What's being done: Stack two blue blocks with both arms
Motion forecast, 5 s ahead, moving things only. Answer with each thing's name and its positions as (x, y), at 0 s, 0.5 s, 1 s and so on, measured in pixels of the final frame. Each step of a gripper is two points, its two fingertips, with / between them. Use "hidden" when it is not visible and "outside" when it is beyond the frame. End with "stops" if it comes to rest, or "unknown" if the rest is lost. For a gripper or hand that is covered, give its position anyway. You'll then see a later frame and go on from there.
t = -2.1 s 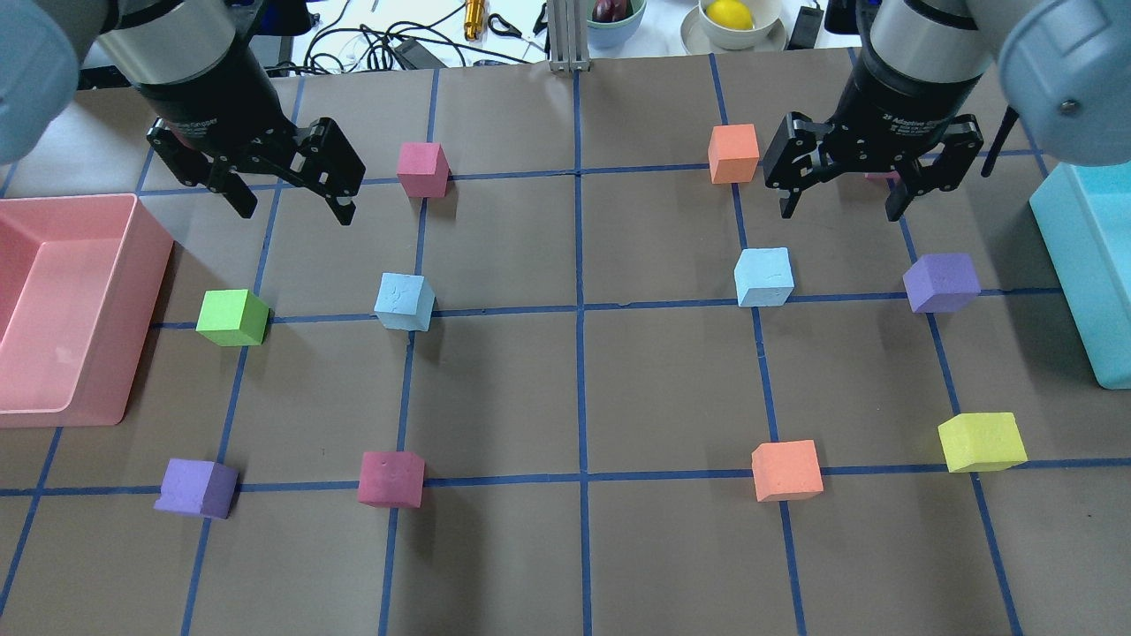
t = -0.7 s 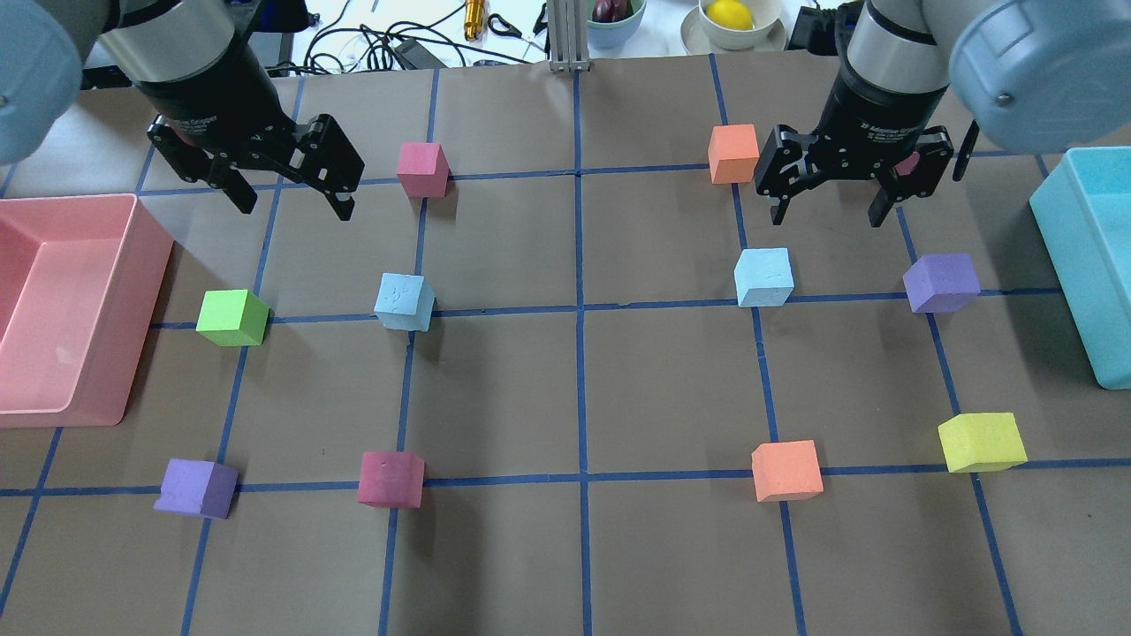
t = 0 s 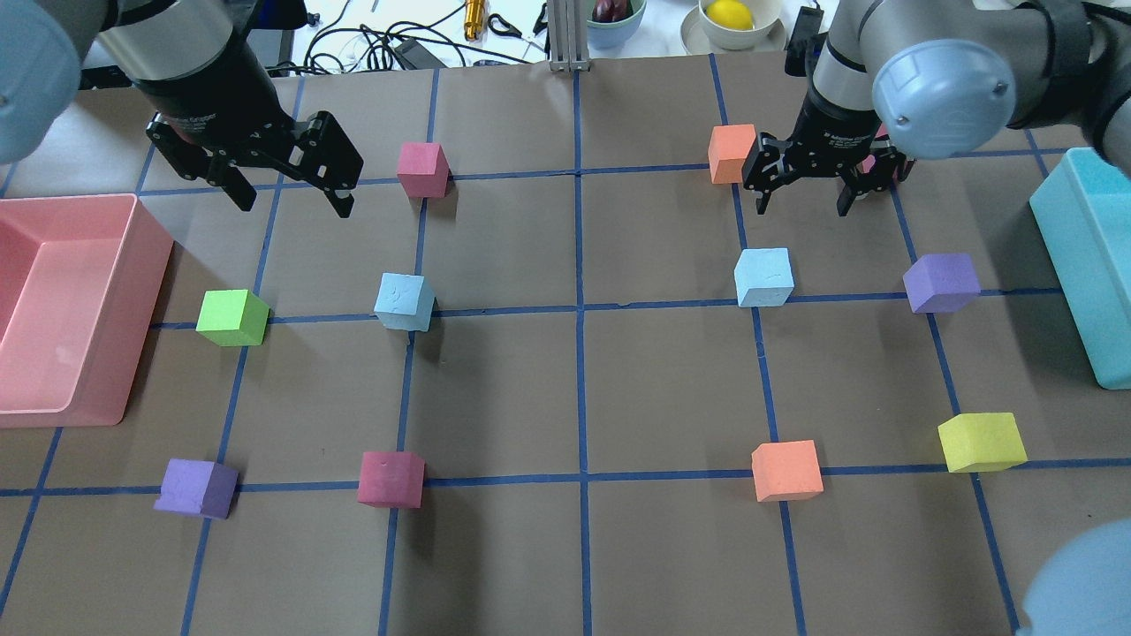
light blue block: (763, 277) (763, 277) (763, 277) (767, 276) (745, 281) (648, 336) (595, 400) (581, 414) (581, 428) stops
robot's left gripper: (256, 205)/(345, 210) (256, 204)/(345, 209) (255, 200)/(345, 206) (256, 201)/(345, 207) (256, 200)/(345, 206) (256, 201)/(345, 207) (256, 201)/(345, 206) (255, 200)/(344, 207) (256, 199)/(344, 206) (259, 199)/(347, 205) (287, 226)/(368, 233)
robot's right gripper: (765, 207)/(840, 209) (751, 234)/(819, 235) (741, 261)/(804, 263) (742, 276)/(798, 278) (729, 276)/(768, 279) (619, 337)/(660, 343) (581, 400)/(622, 402) (563, 415)/(604, 416) (563, 425)/(603, 425) (563, 428)/(603, 428) (555, 419)/(609, 420)

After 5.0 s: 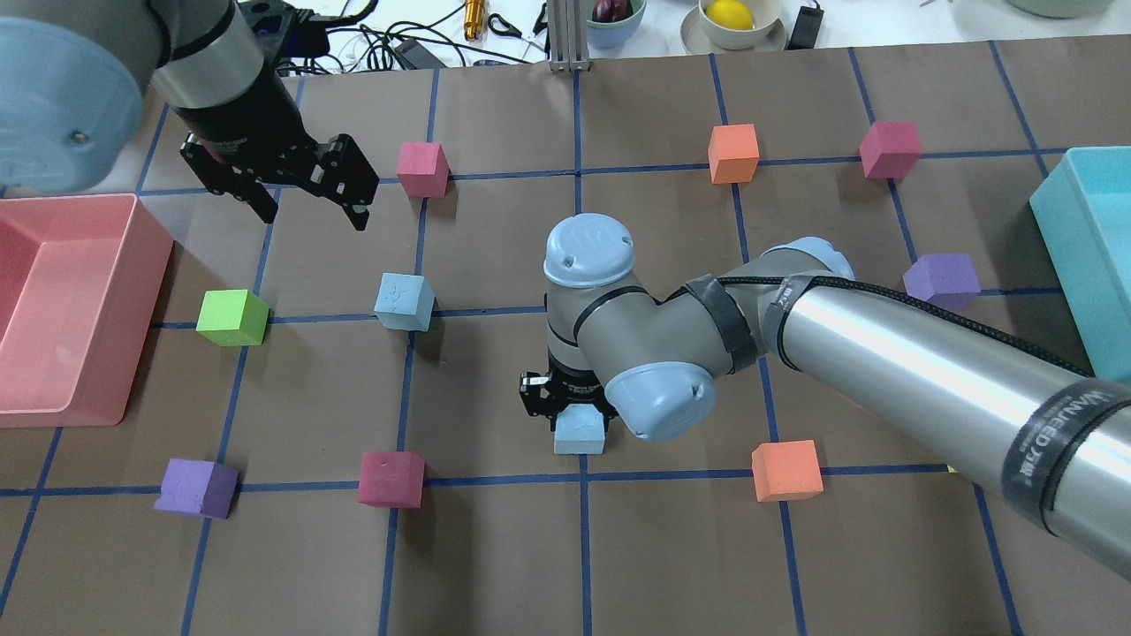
light blue block: (405, 302) (405, 302) (405, 302) (405, 300) (407, 297) (408, 293) (480, 316) (536, 360) (566, 391) (570, 403) (577, 415)
robot's left gripper: (288, 227)/(368, 233) (320, 261)/(392, 268) (348, 280)/(412, 286) (368, 289)/(428, 296) (378, 303)/(434, 309) (394, 291)/(430, 293) (469, 312)/(508, 313) (524, 367)/(567, 364) (542, 389)/(585, 383) (545, 403)/(588, 395) (554, 410)/(596, 403)
robot's right gripper: (555, 418)/(610, 420) (570, 346)/(642, 353) (680, 235)/(760, 241) (754, 208)/(840, 216) (779, 208)/(871, 211) (798, 210)/(894, 211) (806, 206)/(905, 211) (808, 206)/(907, 211) (808, 206)/(908, 211) (801, 210)/(900, 216) (798, 219)/(897, 222)

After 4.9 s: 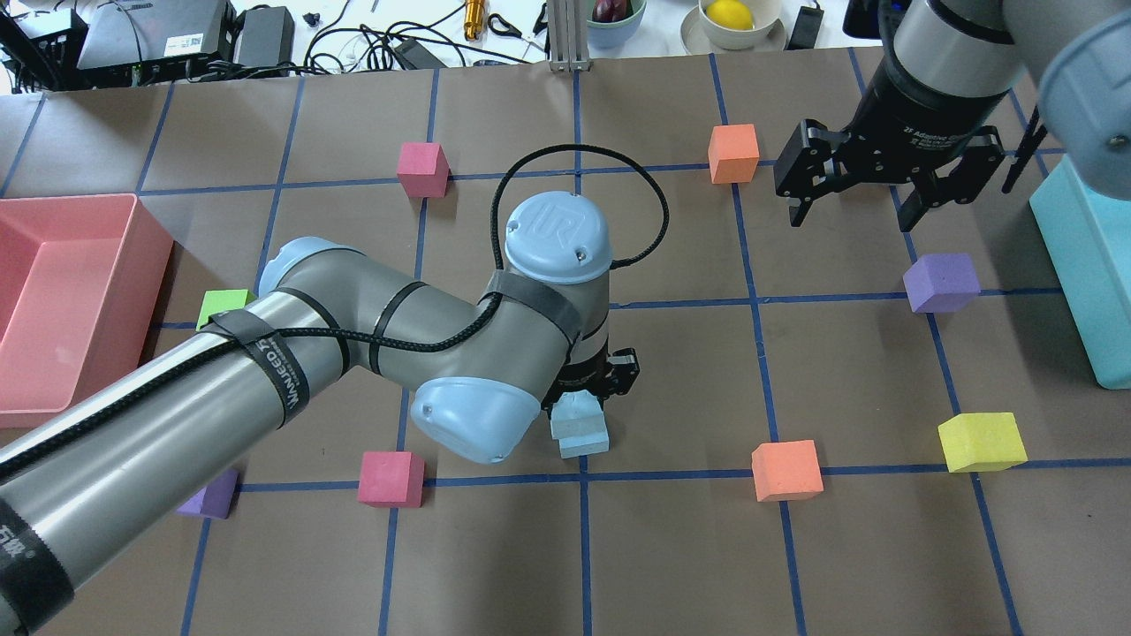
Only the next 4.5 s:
robot's left gripper: (552, 410)/(594, 403) (559, 410)/(600, 403) (558, 414)/(600, 407) (558, 417)/(599, 410) (556, 421)/(600, 415) (543, 422)/(614, 411) (531, 374)/(607, 359) (368, 284)/(455, 277) (238, 227)/(334, 219) (227, 209)/(324, 202)

